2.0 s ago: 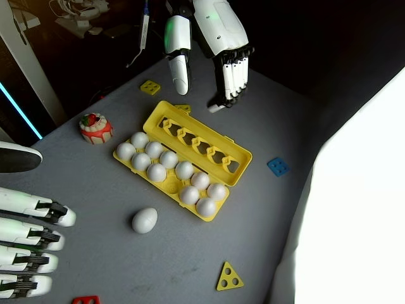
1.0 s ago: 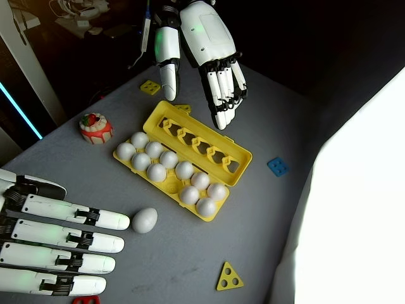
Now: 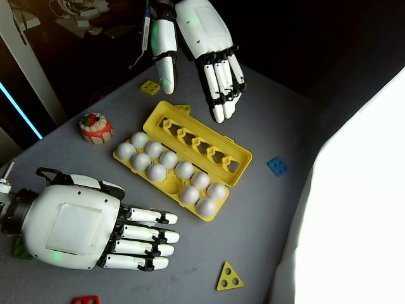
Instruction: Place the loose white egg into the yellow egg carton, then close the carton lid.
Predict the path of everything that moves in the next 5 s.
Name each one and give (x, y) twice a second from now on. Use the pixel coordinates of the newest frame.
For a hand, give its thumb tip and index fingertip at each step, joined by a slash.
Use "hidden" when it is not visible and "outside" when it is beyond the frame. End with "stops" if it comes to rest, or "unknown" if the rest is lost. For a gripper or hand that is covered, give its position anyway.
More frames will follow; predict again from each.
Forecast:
white egg: (145, 220) (145, 220) (145, 220) (145, 220) (145, 220) (145, 220) (145, 220) (156, 204) (168, 187) (177, 174) hidden
left robot hand: (125, 193)/(177, 219) (132, 200)/(181, 223) (136, 205)/(182, 225) (138, 210)/(179, 228) (139, 210)/(176, 228) (140, 209)/(173, 227) (142, 208)/(170, 227) (152, 192)/(180, 210) (162, 176)/(191, 193) (171, 162)/(201, 179) (173, 156)/(209, 181)
right robot hand: (169, 94)/(220, 122) (169, 95)/(218, 124) (167, 96)/(216, 124) (167, 95)/(216, 123) (169, 95)/(217, 123) (171, 95)/(219, 123) (173, 95)/(220, 123) (168, 98)/(214, 126) (164, 101)/(207, 128) (161, 104)/(202, 130) (162, 103)/(202, 130)

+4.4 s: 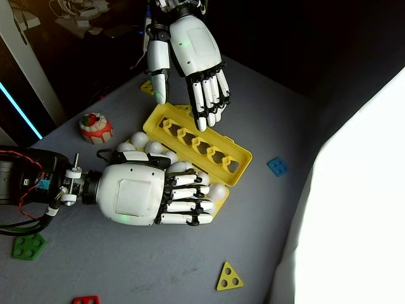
white egg: (177, 174) hidden hidden hidden hidden (172, 184) stops
left robot hand: (170, 163)/(200, 179) (172, 157)/(207, 181) (174, 152)/(214, 182) (177, 147)/(221, 183) (135, 183)/(183, 236) (97, 210)/(147, 276) (70, 199)/(123, 260) (43, 188)/(99, 245) (38, 186)/(95, 243) stops
right robot hand: (161, 104)/(202, 130) (161, 103)/(202, 130) (162, 103)/(203, 130) (163, 103)/(203, 130) (190, 100)/(226, 126) (213, 100)/(243, 122) (213, 106)/(236, 125) (213, 112)/(229, 128) (211, 116)/(224, 131) (209, 120)/(218, 135) (204, 123)/(215, 136)

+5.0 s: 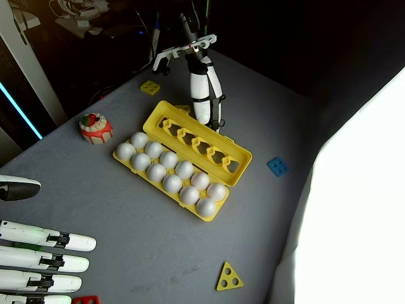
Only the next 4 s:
white egg: (172, 184) (167, 188) (162, 193) (162, 193) (162, 193) hidden hidden hidden hidden
yellow egg carton: (182, 160) (180, 165) (177, 170) (170, 174) (166, 181) stops
left robot hand: (40, 186)/(96, 244) (41, 185)/(96, 244) (42, 184)/(97, 244) (42, 184)/(97, 241) (41, 184)/(96, 243) (41, 184)/(96, 243) (41, 184)/(96, 243) (41, 185)/(89, 242) (42, 188)/(63, 239)
right robot hand: (204, 123)/(215, 136) (200, 124)/(213, 141) (194, 125)/(210, 147) (168, 124)/(190, 150) (115, 126)/(146, 155) (98, 127)/(131, 157) (89, 127)/(125, 159) (118, 125)/(156, 157) (163, 123)/(190, 146)

